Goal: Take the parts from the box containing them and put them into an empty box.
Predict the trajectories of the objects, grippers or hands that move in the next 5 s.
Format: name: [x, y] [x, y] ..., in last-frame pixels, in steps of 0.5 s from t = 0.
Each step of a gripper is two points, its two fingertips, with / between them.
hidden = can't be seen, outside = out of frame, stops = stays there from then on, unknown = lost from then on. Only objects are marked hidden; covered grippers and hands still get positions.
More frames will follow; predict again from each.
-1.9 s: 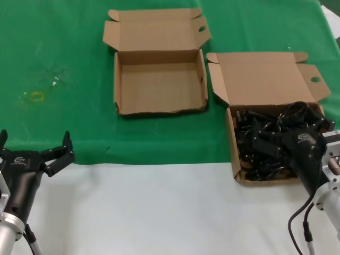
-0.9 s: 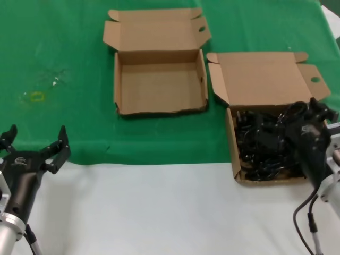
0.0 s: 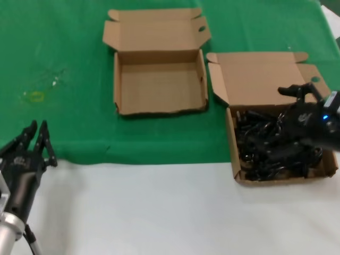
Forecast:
bundled black power cord: [277, 126] [277, 126] [277, 126] [277, 126] [277, 126] [278, 127] [279, 129] [276, 125] [274, 111] [253, 90] [227, 72]
robot's right gripper: [252, 137]/[280, 92] [300, 160]/[292, 105] [318, 161]/[285, 117] [307, 150]/[275, 108] [310, 145]/[278, 108] [305, 140]/[279, 110] [302, 137]/[286, 119] [294, 120]/[289, 113] [293, 102]/[290, 98] [282, 75]/[279, 70] [240, 60]/[238, 55]

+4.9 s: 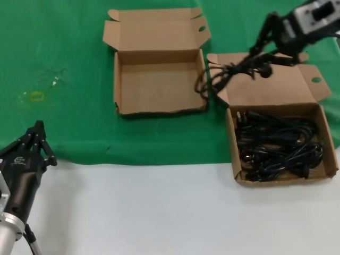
bundled black power cord: [233, 73] [202, 66] [170, 59] [158, 66] [157, 76] [157, 81] [156, 86] stops
robot's left gripper: [35, 126]/[38, 126] [35, 126]/[38, 126] [35, 126]/[38, 126] [35, 126]/[38, 126] [35, 126]/[38, 126] [35, 126]/[38, 126] [35, 126]/[38, 126] [35, 126]/[38, 126] [32, 126]/[41, 126] [24, 128]/[48, 127] [12, 131]/[58, 130]
robot's right gripper: [250, 63]/[247, 58] [208, 51]/[206, 45] [181, 46]/[180, 40] [168, 56]/[166, 51] [165, 67]/[163, 62] [167, 69]/[165, 63] [160, 64]/[157, 49] [138, 61]/[137, 30] [136, 80]/[138, 31] [126, 103]/[140, 55] [135, 113]/[163, 73]

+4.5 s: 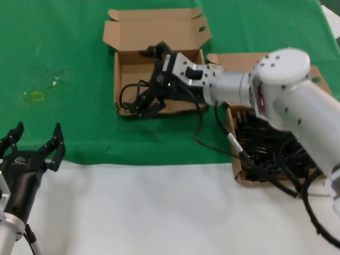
robot's left gripper: [24, 128]/[48, 127] [12, 131]/[58, 130] [4, 134]/[63, 133] stops
robot's right gripper: [126, 103]/[140, 55] [135, 113]/[163, 73] [167, 117]/[205, 87] [218, 121]/[264, 103] [253, 123]/[305, 112] stops

